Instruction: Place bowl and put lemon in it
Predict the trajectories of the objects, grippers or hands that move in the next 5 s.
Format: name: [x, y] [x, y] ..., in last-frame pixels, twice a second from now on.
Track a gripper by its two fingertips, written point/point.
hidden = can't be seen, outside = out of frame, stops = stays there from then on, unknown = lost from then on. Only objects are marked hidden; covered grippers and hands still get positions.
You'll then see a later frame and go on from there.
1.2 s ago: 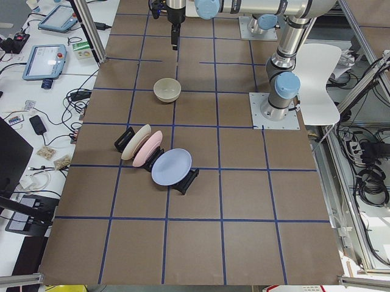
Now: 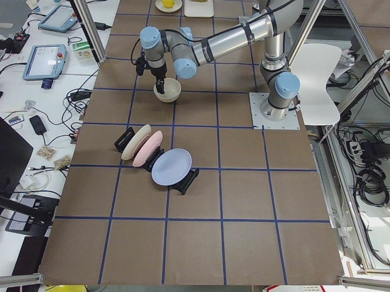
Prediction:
cream bowl: [167, 90] [167, 90] [167, 89] [166, 87] [168, 76] [171, 62] [172, 54] stops
yellow lemon: [168, 3] [168, 3] [168, 3] [168, 3] hidden hidden hidden hidden hidden [174, 32] [174, 39]
right gripper: [161, 94]/[161, 89] [163, 102]/[164, 96] [164, 105]/[165, 99] [164, 100]/[164, 96] [167, 88]/[167, 85] [171, 72]/[171, 70] [173, 63]/[173, 61] [172, 62]/[172, 59] [171, 61]/[171, 57] [180, 53]/[180, 49] [182, 52]/[182, 47]
left gripper: outside outside outside [169, 5]/[169, 1] outside outside outside outside outside [175, 35]/[175, 30] [174, 42]/[174, 37]

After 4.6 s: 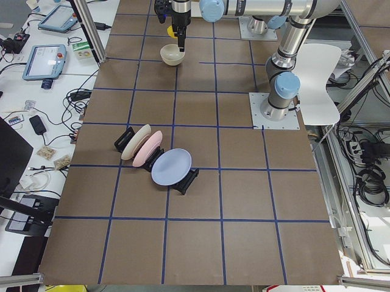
yellow lemon: [174, 32] [174, 40] [174, 48] [174, 53] stops
left gripper: [175, 35]/[175, 30] [174, 43]/[174, 38] [173, 51]/[173, 46] [174, 49]/[174, 44] [176, 36]/[176, 31] [178, 27]/[178, 22] outside outside outside outside outside

